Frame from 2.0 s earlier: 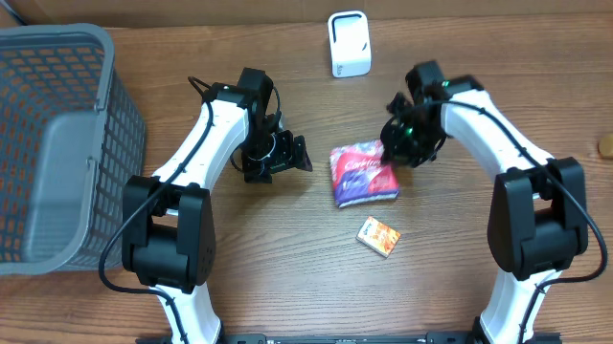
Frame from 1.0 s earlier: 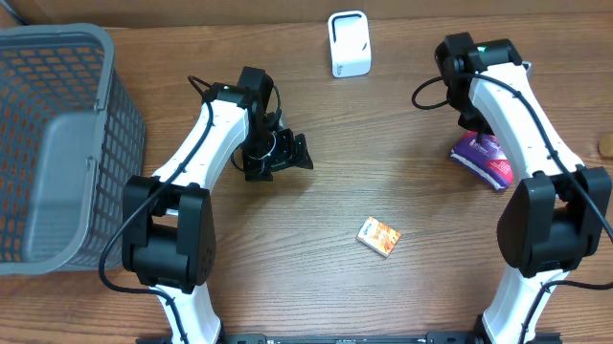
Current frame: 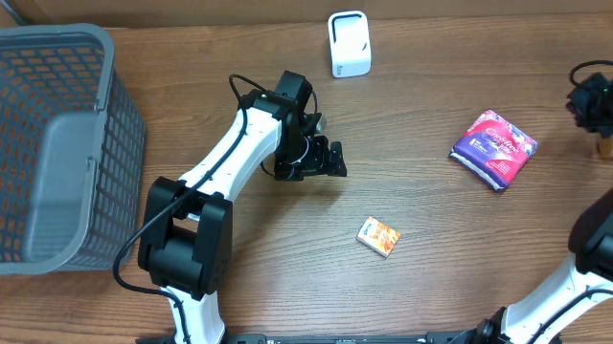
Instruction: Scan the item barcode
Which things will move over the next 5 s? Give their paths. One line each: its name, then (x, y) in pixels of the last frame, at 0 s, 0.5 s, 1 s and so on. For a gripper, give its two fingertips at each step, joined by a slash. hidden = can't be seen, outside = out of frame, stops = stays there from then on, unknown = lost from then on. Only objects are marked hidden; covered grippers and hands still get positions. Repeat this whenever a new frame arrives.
pink and purple Carefree packet: (493, 150) (460, 169) (440, 181) (439, 181) (425, 182) (383, 190) (375, 192) (365, 185) (352, 176) (330, 166) (270, 147)
robot's left gripper: (306, 178)/(343, 174) (307, 178)/(345, 173) (309, 178)/(347, 171) (310, 175)/(348, 168) (315, 174)/(347, 168) (318, 171)/(349, 165) (324, 194)/(355, 186) (338, 189)/(355, 181) (348, 186)/(348, 186) (299, 146)/(300, 146) (228, 118)/(228, 118)
robot's right gripper: (562, 108)/(569, 116) (494, 139)/(496, 141) (407, 156)/(408, 157) (505, 142)/(505, 142) (457, 176)/(457, 176) (397, 173)/(397, 173) (401, 171)/(401, 171) stops

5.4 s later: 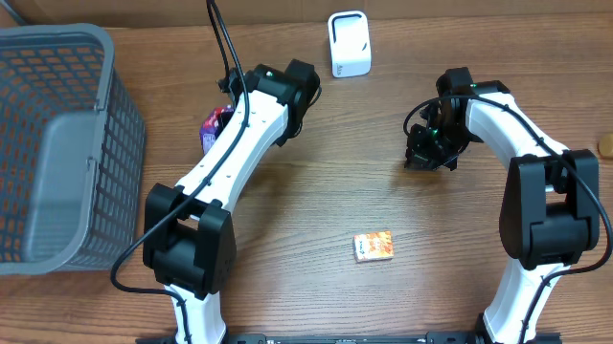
pink and purple Carefree packet: (221, 133) (261, 150) (285, 168) (286, 169) (286, 169) (286, 169) (305, 162) (328, 153) (342, 149) stops
robot's left gripper: (220, 139)/(220, 139) (269, 165)/(269, 165) (303, 178)/(304, 178) (238, 149)/(283, 134) (220, 167)/(263, 149) (213, 171)/(255, 151) (213, 182)/(255, 163) (217, 179)/(258, 159) (236, 170)/(277, 150) (249, 166)/(289, 147) (269, 163)/(299, 151)
robot's right gripper: (405, 169)/(405, 169) (406, 172)/(406, 172) (412, 168)/(413, 168) (374, 147)/(386, 150) (311, 155)/(329, 156) (298, 163)/(317, 165) (306, 168)/(306, 168) (368, 147)/(368, 147) (353, 159)/(373, 160) (364, 128)/(390, 130) (352, 117)/(376, 118)

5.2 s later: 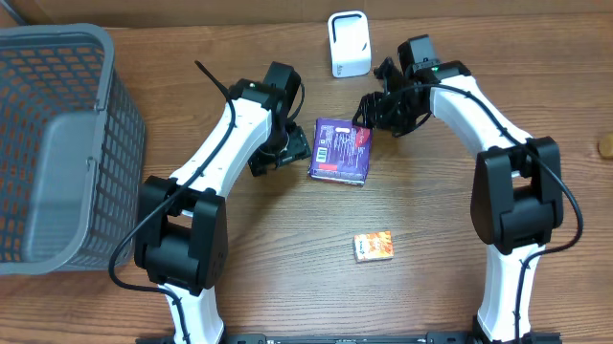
pink and purple Carefree packet: (341, 151) (342, 157) (343, 166) (345, 167) (346, 166) (347, 163) (348, 163) (346, 165) (346, 166) stops
robot's left gripper: (268, 171)/(299, 159) (268, 187)/(298, 175) (274, 186)/(297, 176) (308, 198)/(312, 196) (313, 179)/(313, 179) (297, 151)/(298, 151) (320, 172)/(330, 168) (311, 173)/(325, 166) (315, 169)/(324, 165) (320, 171)/(320, 171) (297, 143)/(304, 141)
robot's right gripper: (353, 125)/(374, 127) (362, 152)/(374, 154) (365, 134)/(382, 135) (371, 135)/(374, 135) (377, 164)/(377, 164) (372, 161)/(375, 161) (377, 141)/(394, 144) (371, 151)/(387, 154) (371, 153)/(388, 157) (371, 155)/(388, 158) (373, 155)/(392, 159)

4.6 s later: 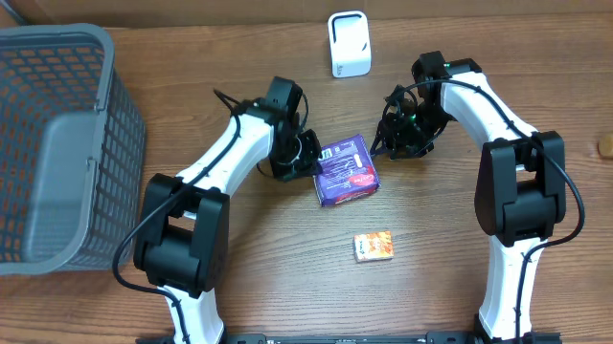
pink and purple Carefree packet: (344, 170) (344, 170) (344, 170) (308, 158) (264, 144) (232, 144) (234, 171) (259, 190) (278, 189) (290, 188) (290, 188)
robot's left gripper: (316, 170)/(316, 170) (287, 153)/(311, 143) (310, 188)/(340, 172) (327, 181)/(328, 180) (278, 144)/(279, 144) (218, 149)/(218, 149) (211, 188)/(213, 188) (259, 193)/(276, 195) (314, 190)/(333, 190) (260, 149)/(308, 140) (206, 145)/(249, 124)
robot's right gripper: (372, 155)/(389, 158) (373, 155)/(393, 159) (373, 154)/(392, 157) (373, 154)/(392, 157) (373, 154)/(392, 157) (373, 155)/(392, 158) (373, 155)/(392, 158) (380, 155)/(400, 160) (399, 135)/(420, 142) (375, 139)/(394, 143) (316, 158)/(335, 159)

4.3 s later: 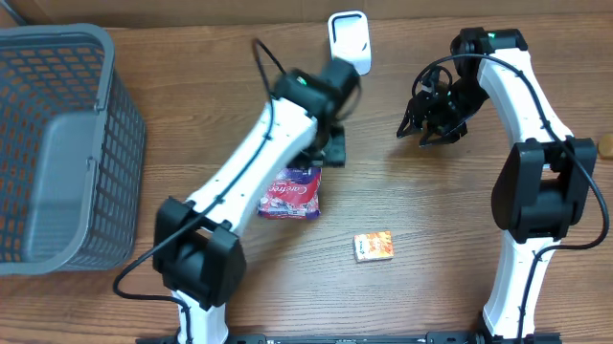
pink and purple Carefree packet: (290, 188) (290, 188) (289, 188) (284, 191) (290, 190) (289, 190) (283, 189) (282, 183) (302, 166) (297, 170) (293, 171)
robot's left gripper: (299, 163)/(331, 161) (220, 144)/(264, 127) (196, 143)/(238, 121) stops
robot's right gripper: (396, 137)/(416, 144) (328, 150)/(346, 151) (308, 180)/(331, 181) (300, 188)/(318, 190) (328, 176)/(351, 180) (297, 188)/(319, 189) (297, 191)/(312, 192) (306, 180)/(306, 180) (334, 143)/(350, 148) (297, 170)/(323, 165) (301, 165)/(321, 161)

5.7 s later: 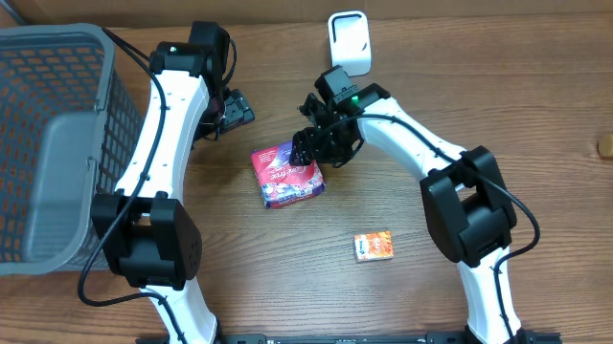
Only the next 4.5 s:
pink and purple Carefree packet: (287, 174) (280, 178) (317, 115) (352, 46) (368, 23) (465, 48) hidden hidden hidden hidden
robot's right gripper: (291, 166)/(315, 162) (290, 174)/(291, 174) (325, 139)/(326, 139) (378, 27)/(379, 28) (363, 25)/(364, 25) (496, 31)/(497, 31) outside outside outside (482, 73)/(499, 98)

